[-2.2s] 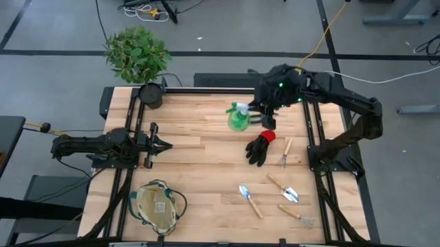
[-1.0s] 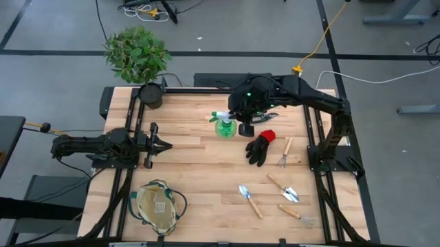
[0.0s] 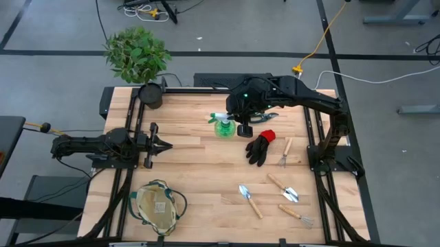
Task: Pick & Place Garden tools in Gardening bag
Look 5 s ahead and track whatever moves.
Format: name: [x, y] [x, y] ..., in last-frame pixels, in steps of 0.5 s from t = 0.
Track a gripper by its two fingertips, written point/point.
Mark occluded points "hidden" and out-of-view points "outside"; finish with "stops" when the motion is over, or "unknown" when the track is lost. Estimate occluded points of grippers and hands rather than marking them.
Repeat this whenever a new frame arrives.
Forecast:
green spray bottle: [224, 126] [226, 126] [227, 119] [226, 112] [223, 109] [222, 106] [220, 104] [219, 102] stops
robot's left gripper: [173, 146]/[172, 148] [173, 146]/[172, 148] [173, 147]/[172, 148] [172, 145]/[172, 146] [170, 134]/[170, 135] [180, 128]/[180, 129] [191, 121]/[192, 125] [200, 109]/[204, 122] [214, 102]/[219, 113] [215, 96]/[222, 107] [214, 92]/[222, 103]
robot's right gripper: [229, 119]/[229, 117] [231, 120]/[231, 118] [232, 110]/[233, 108] [231, 103]/[233, 102] [231, 97]/[233, 96] [231, 97]/[232, 95] [230, 96]/[231, 95] [228, 94]/[229, 93] stops

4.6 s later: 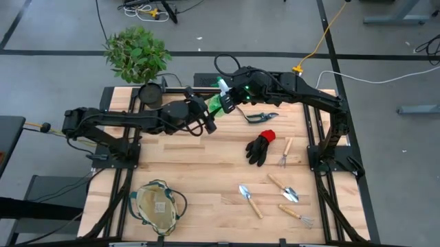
robot's left gripper: [214, 95]/[222, 106] [214, 91]/[222, 102] [218, 93]/[225, 104] [218, 91]/[225, 102] [219, 93]/[223, 100] stops

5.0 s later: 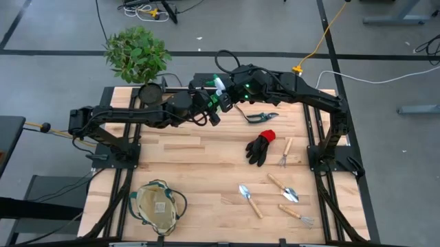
green spray bottle: [215, 98] [214, 99] [209, 108] [200, 123] [190, 145] [183, 159] [178, 158] [173, 157] stops
robot's left gripper: [220, 91]/[224, 97] [219, 91]/[223, 98] [215, 100]/[219, 109] [204, 115]/[206, 124] [199, 141]/[199, 152] [192, 159]/[190, 169] [187, 157]/[186, 167] [183, 153]/[181, 163] [183, 152]/[181, 162] stops
robot's right gripper: [223, 92]/[225, 90] [222, 94]/[229, 88] [234, 88]/[239, 82] [233, 91]/[238, 85] [232, 97]/[236, 90] [230, 102]/[235, 95] [230, 114]/[233, 106] [233, 135]/[234, 131] [218, 147]/[218, 147] [250, 127]/[250, 126] [269, 120]/[269, 120]

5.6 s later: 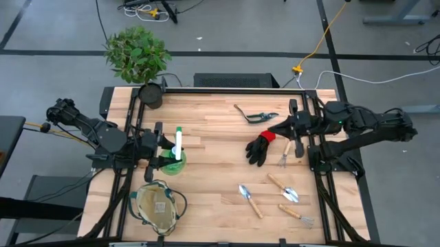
green spray bottle: [173, 156] [172, 159] [171, 163] [169, 167] [167, 171] [157, 184] [153, 197] [152, 201] stops
robot's left gripper: [183, 150]/[182, 159] [183, 150]/[182, 160] [182, 160]/[178, 170] [182, 158]/[179, 168] [180, 164]/[176, 174] [166, 188]/[158, 196] [160, 207]/[151, 214] stops
robot's right gripper: [268, 130]/[268, 129] [287, 122]/[287, 122] [296, 120]/[296, 119] stops

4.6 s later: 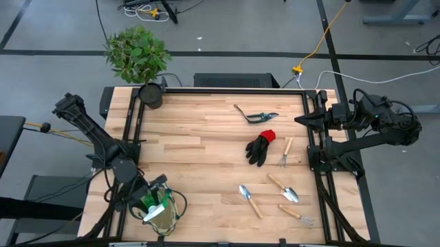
green spray bottle: [153, 202] [152, 202] [154, 199] [156, 195] [156, 193] [157, 191] [155, 193] [159, 191] [162, 189] [164, 190] [165, 191]
robot's left gripper: [160, 210]/[151, 216] [160, 207]/[152, 213] [162, 206]/[153, 212] [162, 199]/[155, 206] [163, 195]/[156, 202] [164, 193]/[157, 201] [162, 195]/[155, 202] [166, 190]/[158, 200] [168, 187]/[159, 200] stops

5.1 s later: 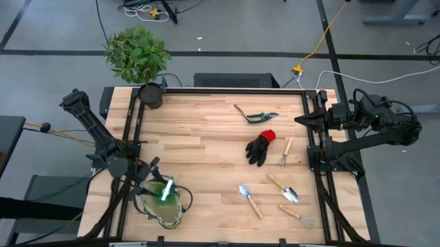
robot's left gripper: [166, 184]/[159, 196] [163, 177]/[156, 189] [165, 168]/[159, 181] [170, 162]/[167, 168] [175, 149]/[175, 150] [177, 134]/[177, 134] [178, 134]/[178, 134] [175, 148]/[175, 148] [178, 150]/[178, 150] [174, 144]/[174, 144] [175, 140]/[175, 140]

